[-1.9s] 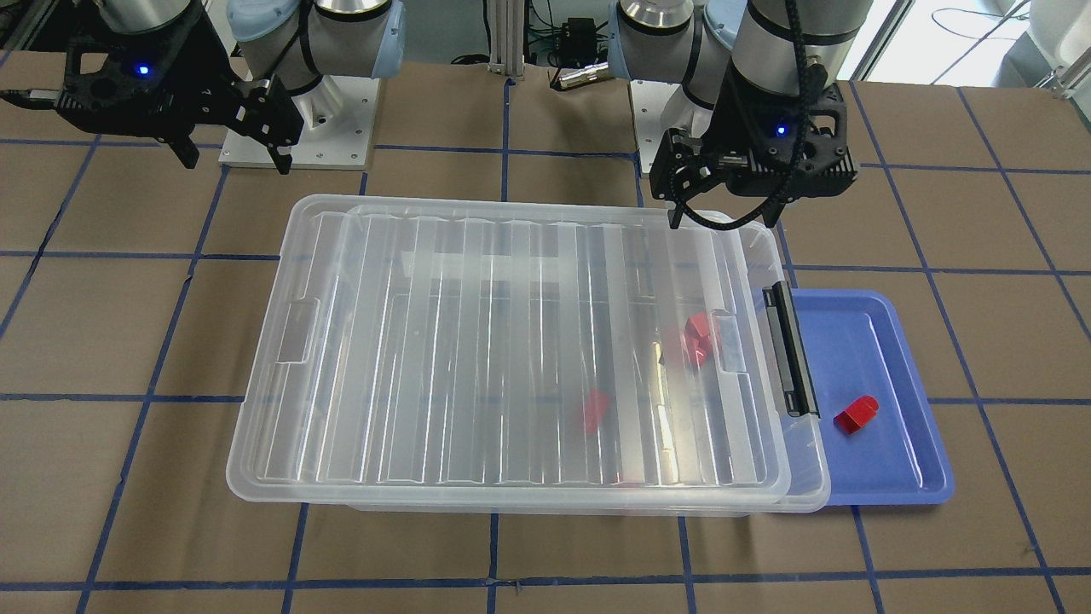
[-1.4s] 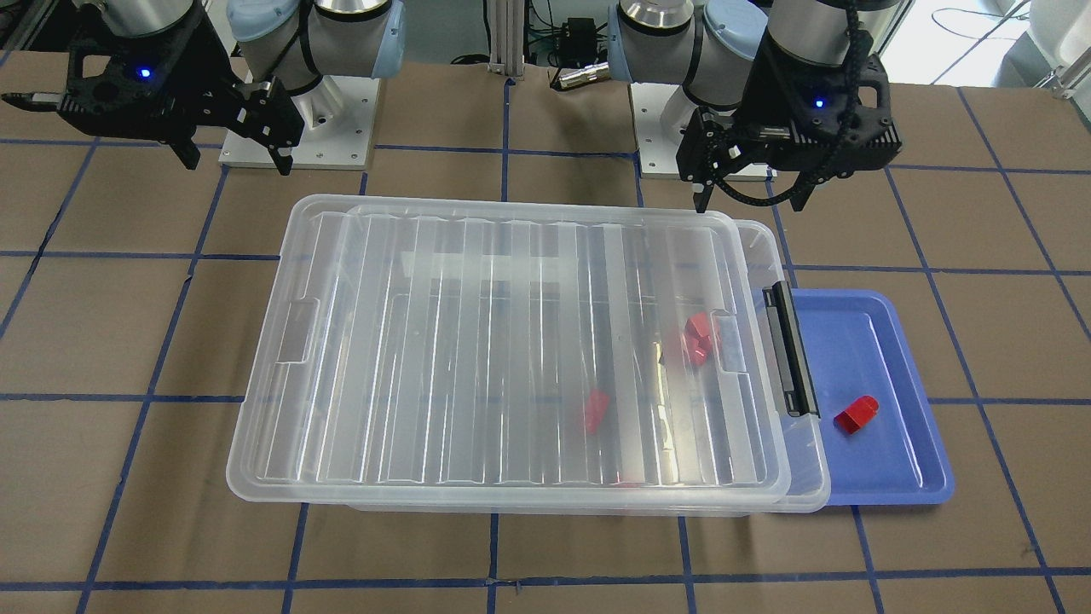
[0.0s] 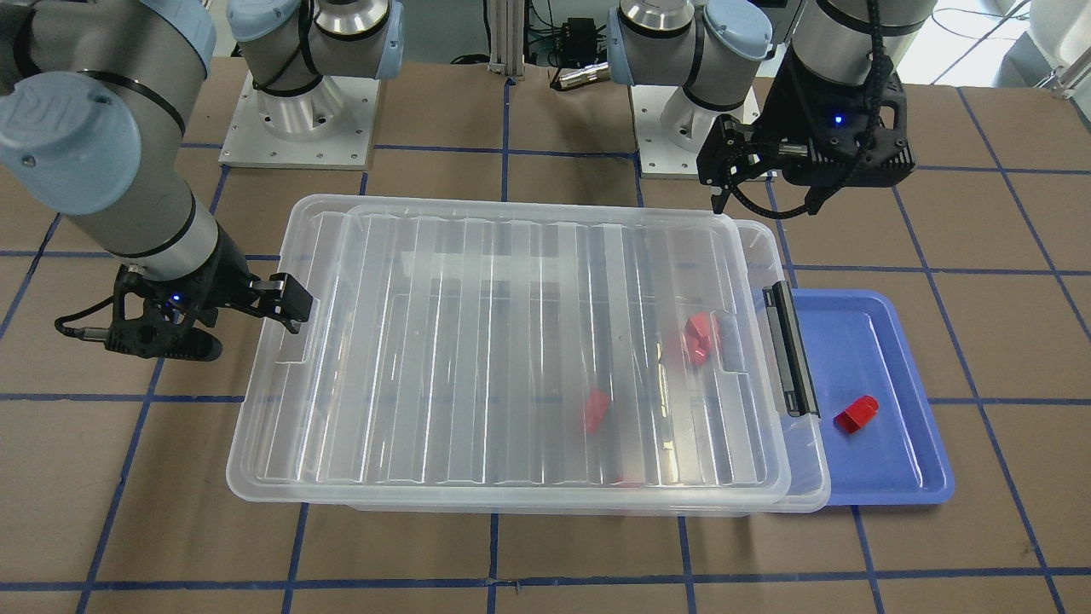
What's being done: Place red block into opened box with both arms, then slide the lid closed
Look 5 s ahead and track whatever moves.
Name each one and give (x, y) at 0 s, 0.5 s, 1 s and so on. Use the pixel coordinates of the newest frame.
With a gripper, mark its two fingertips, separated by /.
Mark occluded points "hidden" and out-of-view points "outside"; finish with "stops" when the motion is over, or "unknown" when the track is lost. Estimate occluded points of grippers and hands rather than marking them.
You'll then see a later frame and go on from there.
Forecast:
red block: (856, 413) (856, 413) (856, 413) (856, 413) (856, 413) (856, 413) (856, 413) (866, 399) (882, 377) (886, 357) (792, 358)
clear plastic lid: (511, 351) (511, 351) (510, 351) (507, 351) (472, 351) (436, 350) (407, 349) (386, 347) (368, 346) (351, 345) (349, 345)
robot's left gripper: (804, 211)/(718, 209) (866, 245)/(784, 236) (925, 321)/(849, 300) (928, 393)/(862, 359) (915, 424)/(857, 390) (887, 419)/(834, 385) (870, 424)/(825, 396) (859, 423)/(839, 411) (898, 410)/(875, 396) (893, 354)/(866, 340) (787, 329)/(759, 320)
robot's right gripper: (294, 324)/(217, 317) (295, 336)/(219, 330) (286, 344)/(210, 336) (274, 346)/(199, 338) (236, 349)/(160, 340) (200, 348)/(122, 341) (162, 346)/(81, 340) (146, 343)/(64, 340) (118, 338)/(36, 333) (112, 337)/(29, 332) (107, 333)/(24, 328)

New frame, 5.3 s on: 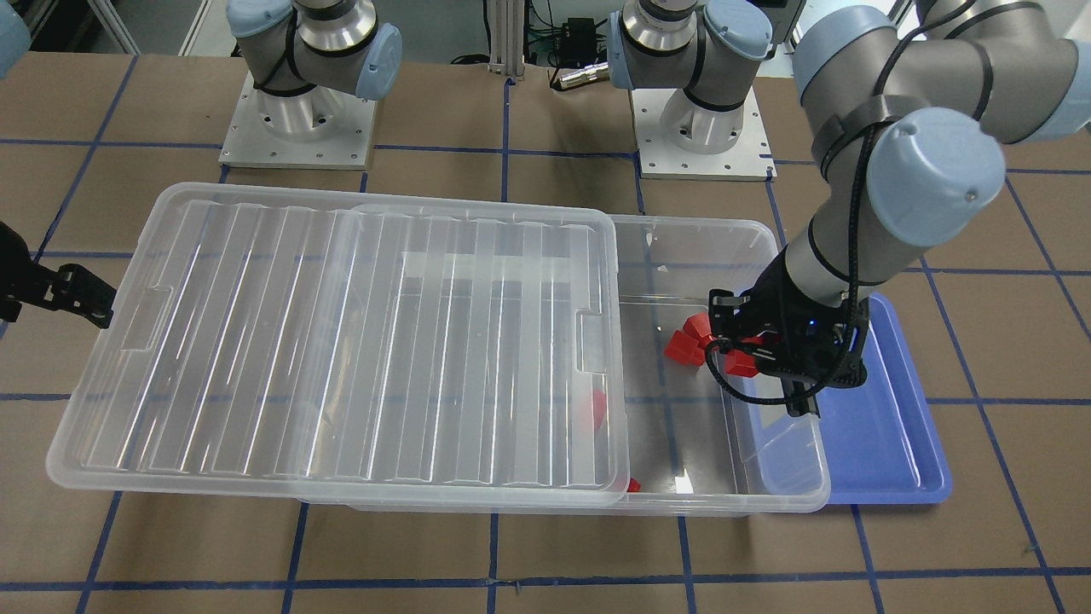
red block: (740, 358) (718, 370) (697, 383) (689, 394) (680, 406) stops
clear plastic lid: (348, 345) (348, 345) (348, 345) (348, 345) (348, 345) (348, 345) (348, 345) (348, 345) (348, 345) (348, 345) (385, 347)
robot's left gripper: (752, 350)/(724, 345) (721, 375)/(695, 372) (705, 382)/(681, 379) (693, 401)/(670, 399) (706, 400)/(657, 395) (733, 358)/(663, 350) (759, 278)/(676, 266) (782, 245)/(694, 232) (791, 239)/(705, 230) (789, 233)/(707, 224) (794, 215)/(711, 207)
robot's right gripper: (104, 320)/(19, 314) (107, 240)/(16, 232) (116, 214)/(25, 206) (110, 215)/(19, 206) (100, 215)/(10, 205) (93, 225)/(4, 215) (61, 263)/outside (73, 286)/outside (98, 287)/(22, 276) (112, 293)/(39, 279) (145, 297)/(72, 282)

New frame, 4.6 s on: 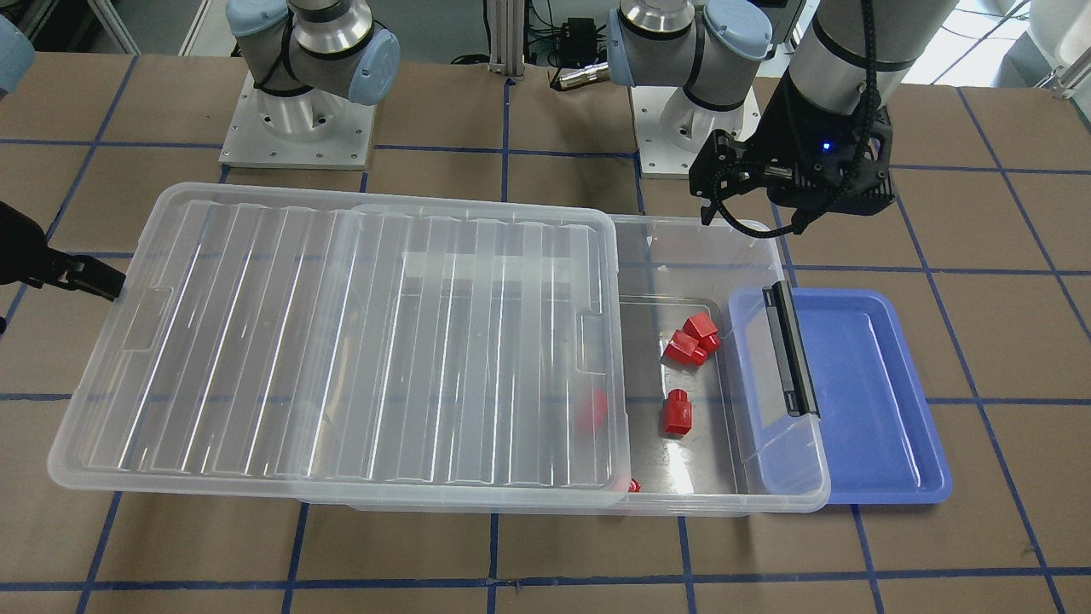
clear plastic lid: (348, 345) (392, 347) (437, 350) (480, 351) (519, 351) (523, 351) stops
robot's left gripper: (789, 229)/(707, 220) (795, 214)/(712, 207) (790, 235)/(708, 232) (790, 225)/(709, 223) (796, 218)/(713, 215) (795, 230)/(712, 228) (807, 217)/(724, 218) (811, 223)/(727, 226) (796, 221)/(712, 222) stops
robot's right gripper: (117, 294)/(44, 280) (150, 297)/(76, 282) (195, 302)/(121, 286) (243, 304)/(170, 288) (272, 303)/(199, 288) (280, 302)/(207, 287) (259, 269)/(179, 255) (280, 207)/(200, 195) (290, 189)/(211, 176) (285, 188)/(205, 170) (270, 185)/(189, 165)

